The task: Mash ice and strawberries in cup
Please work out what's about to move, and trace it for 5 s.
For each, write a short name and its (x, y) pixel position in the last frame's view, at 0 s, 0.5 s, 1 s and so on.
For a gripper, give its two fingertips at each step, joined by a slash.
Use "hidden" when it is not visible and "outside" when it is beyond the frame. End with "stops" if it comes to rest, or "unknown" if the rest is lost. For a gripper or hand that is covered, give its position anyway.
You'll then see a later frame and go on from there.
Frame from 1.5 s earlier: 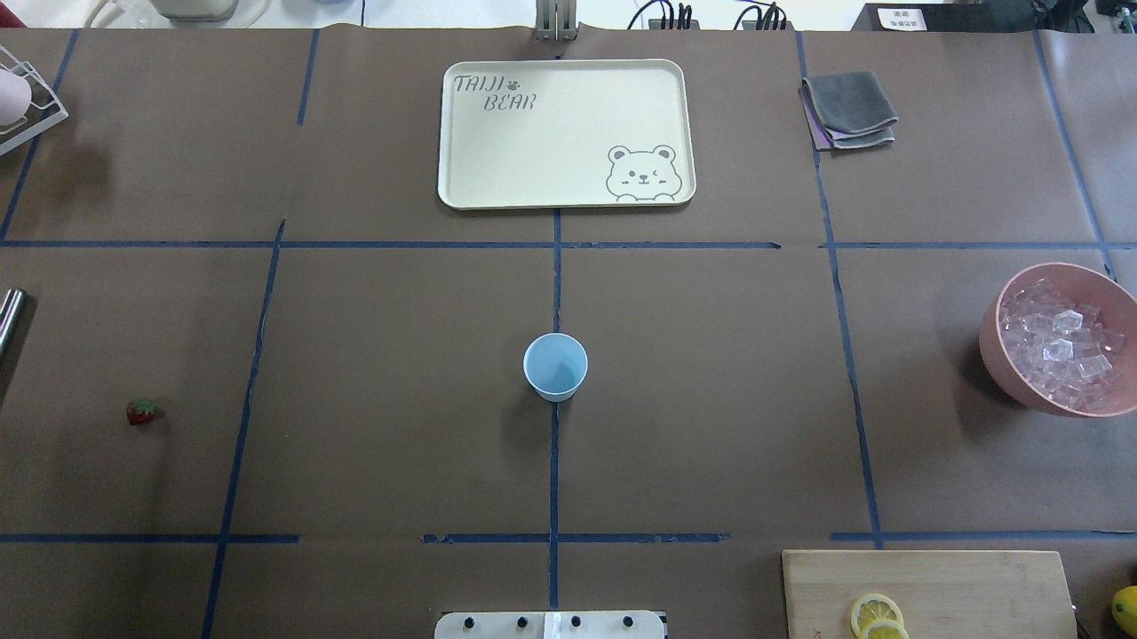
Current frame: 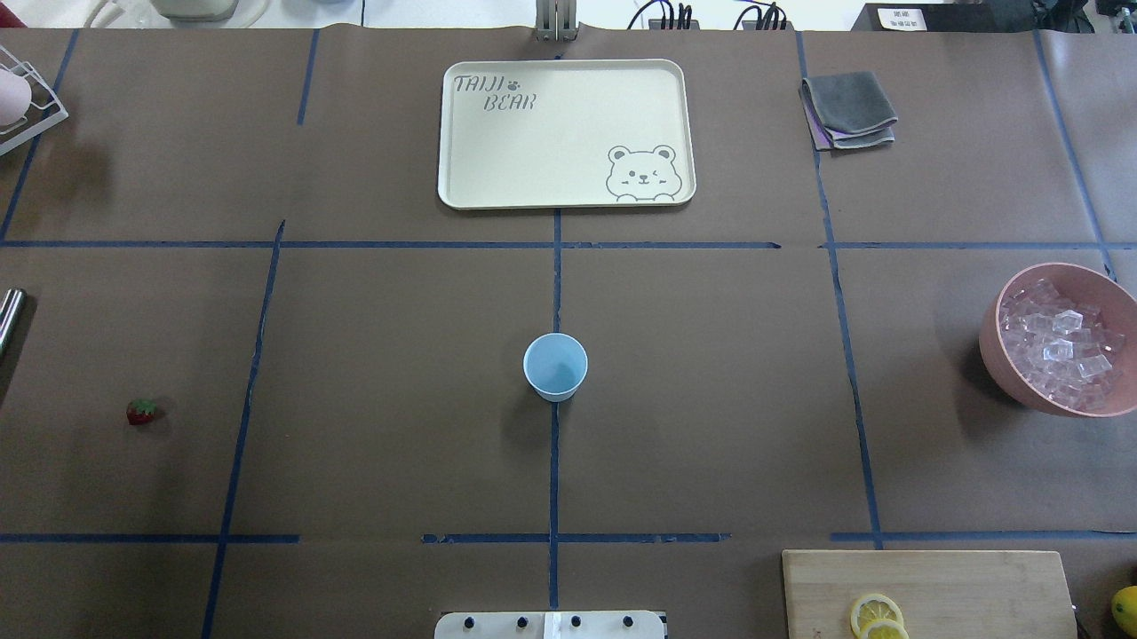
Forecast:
robot's right gripper: outside outside outside (1127, 354)/outside (1101, 371)/outside (1090, 380)/(1130, 370) (1075, 370)/(1115, 359) (1077, 370)/(1116, 359) (1072, 375)/(1111, 364) (1072, 377)/(1109, 366) (1075, 378)/(1104, 370)

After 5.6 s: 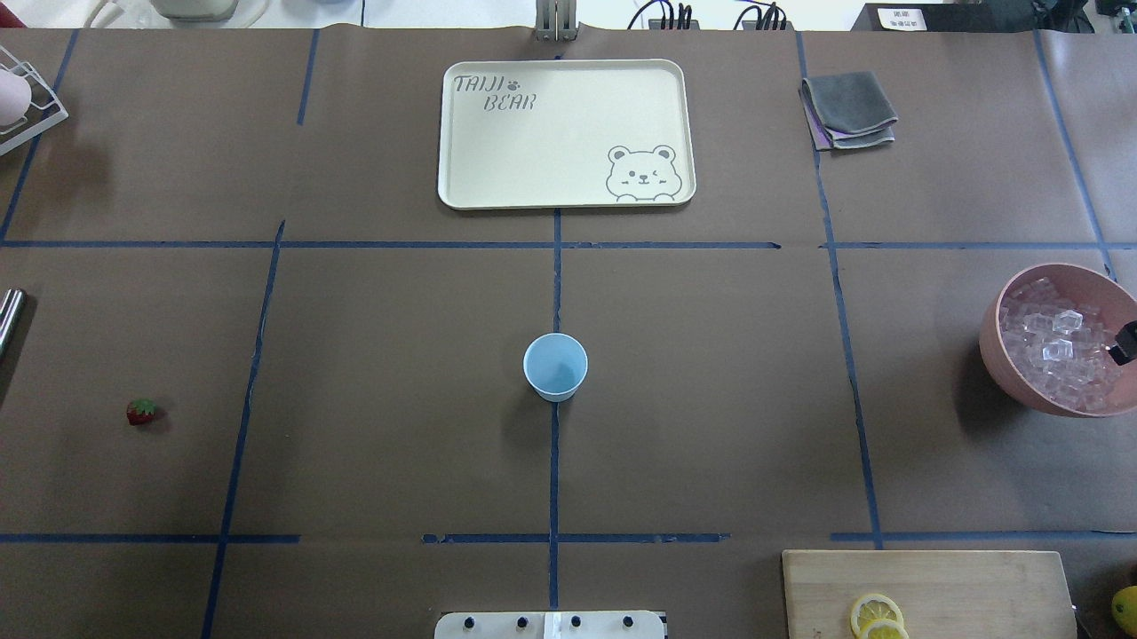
clear ice cube: (1128, 360) hidden (1107, 241) (933, 226) (657, 296) (598, 331) (561, 355) (556, 363) stops
robot's right gripper: (1114, 359)/(1132, 353) outside (1048, 222)/(1070, 216) (838, 247)/(861, 244) (635, 302)/(659, 303) (556, 348)/(578, 349) (552, 361)/(573, 362) (541, 365)/(563, 366) (531, 362)/(572, 363) (515, 343)/(586, 346) (543, 303)/(624, 309)

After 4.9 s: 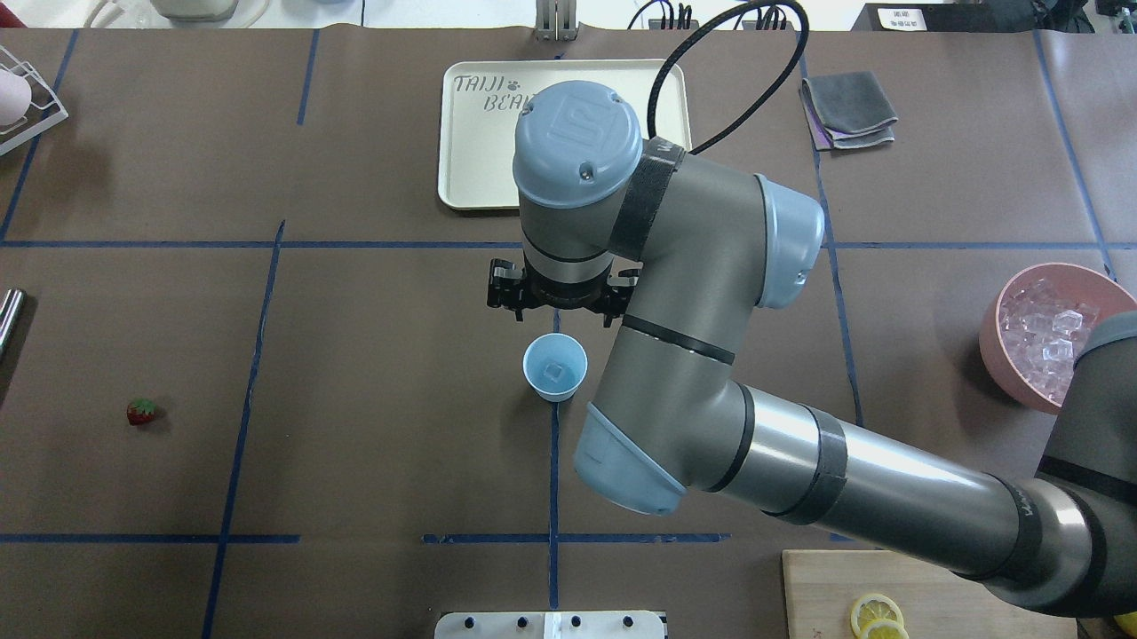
robot's right gripper: (527, 312)/(607, 318) (669, 285)/(753, 288) (850, 285)/(935, 282) (986, 288)/(1067, 295) (1024, 307)/(1104, 316) (1035, 323)/(1114, 332) (1039, 332)/(1111, 341) (1027, 345)/(1092, 351) (1025, 351)/(1081, 356) stops

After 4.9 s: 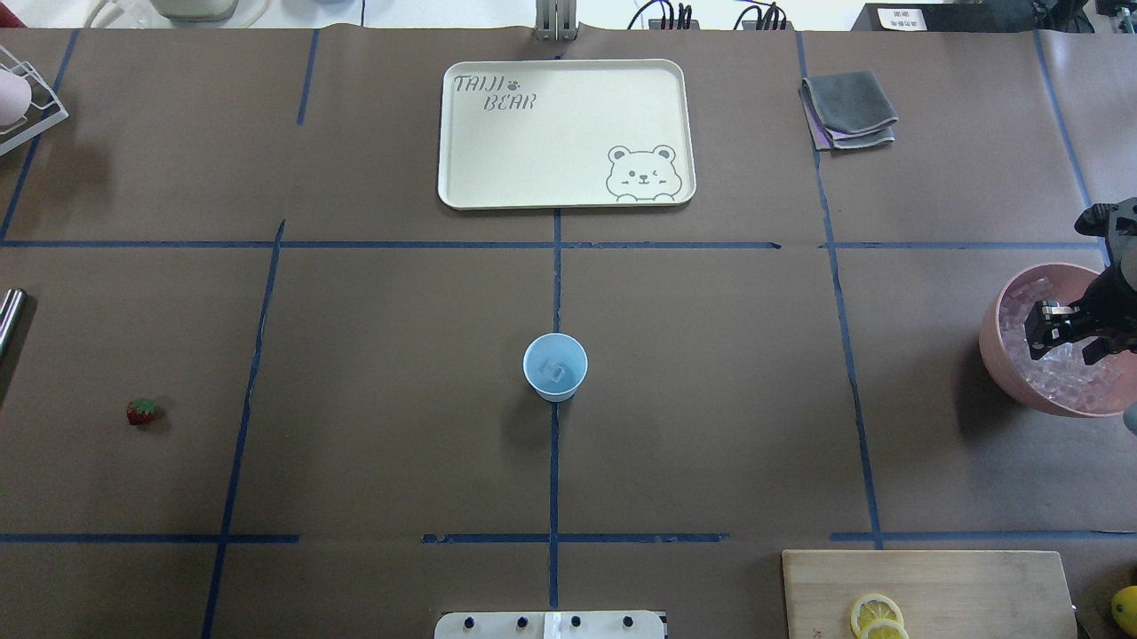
clear ice cube: (1057, 350) (1058, 351) (1054, 330) (910, 327) (765, 323) (621, 320) (571, 343) (551, 361) (551, 365) stops
robot's right gripper: (1031, 356)/(1081, 360) (1043, 357)/(1061, 359) (1046, 320)/(1065, 321) (956, 269)/(975, 270) (773, 273)/(791, 273) (616, 319)/(634, 320) (546, 346)/(564, 347) (542, 358)/(559, 360) (541, 364)/(563, 366) (518, 360)/(583, 365) (537, 319)/(613, 331)

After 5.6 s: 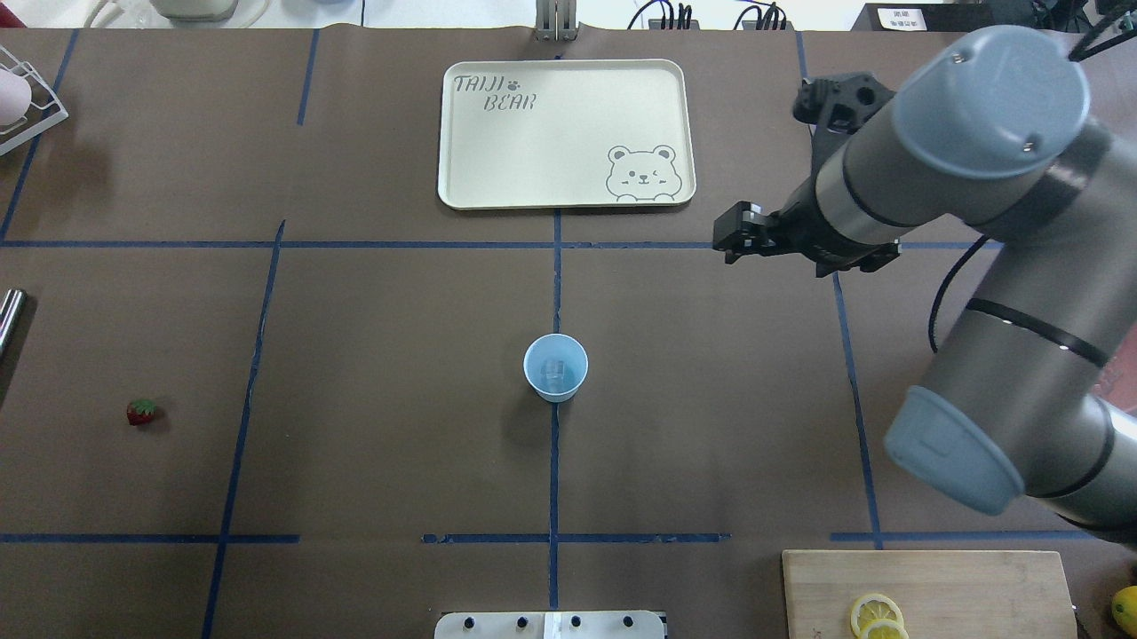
clear ice cube: hidden (1068, 321) (1068, 321) (1068, 321) (1068, 321) (1068, 321) (1068, 321) (1068, 325) (1068, 325) (1068, 325) (1069, 298)
robot's right gripper: (729, 257)/(811, 269) (901, 245)/(982, 251) (1010, 261)/(1084, 266) (1043, 287)/(1118, 294) (1046, 302)/(1120, 310) (1031, 319)/(1103, 325) (1034, 325)/(1099, 330) (1038, 327)/(1088, 331) (1040, 326)/(1084, 330) (1042, 325)/(1080, 328) (1049, 303)/(1066, 305)

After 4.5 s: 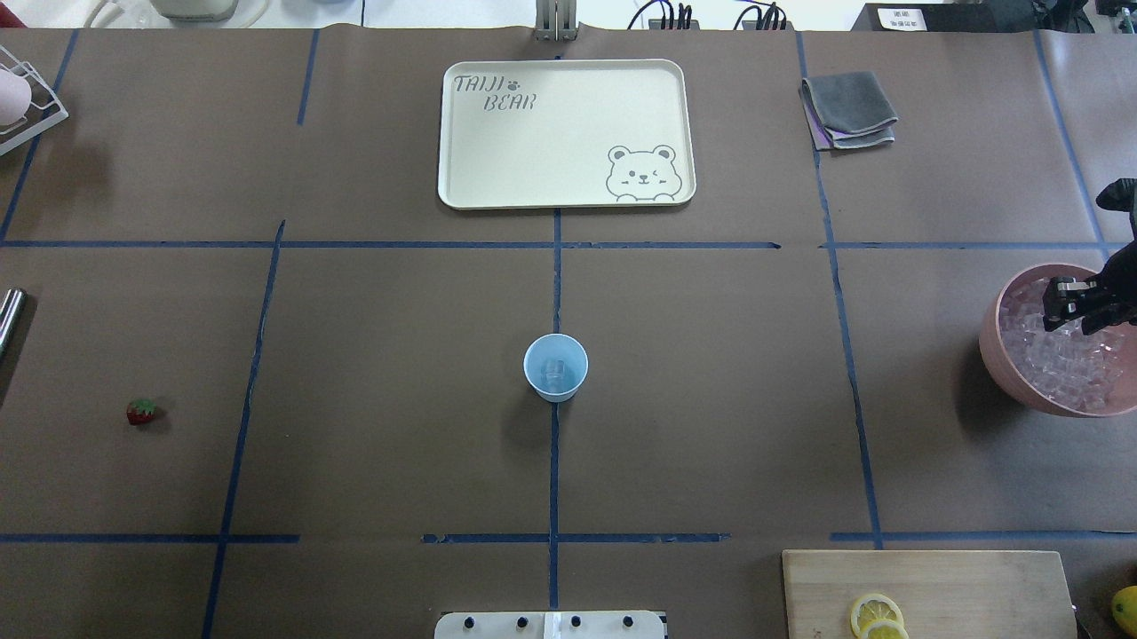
clear ice cube: (1068, 327) (1069, 300) (1023, 261) (905, 260) (743, 305) (581, 350) (556, 361) stops
robot's right gripper: (1042, 326)/(1081, 329) (1048, 306)/(1066, 307) (1032, 259)/(1050, 260) (881, 247)/(899, 248) (692, 316)/(710, 317) (578, 350)/(596, 351) (552, 355)/(570, 355) (543, 354)/(563, 355) (528, 352)/(573, 354) (528, 318)/(606, 323) (643, 257)/(723, 258)

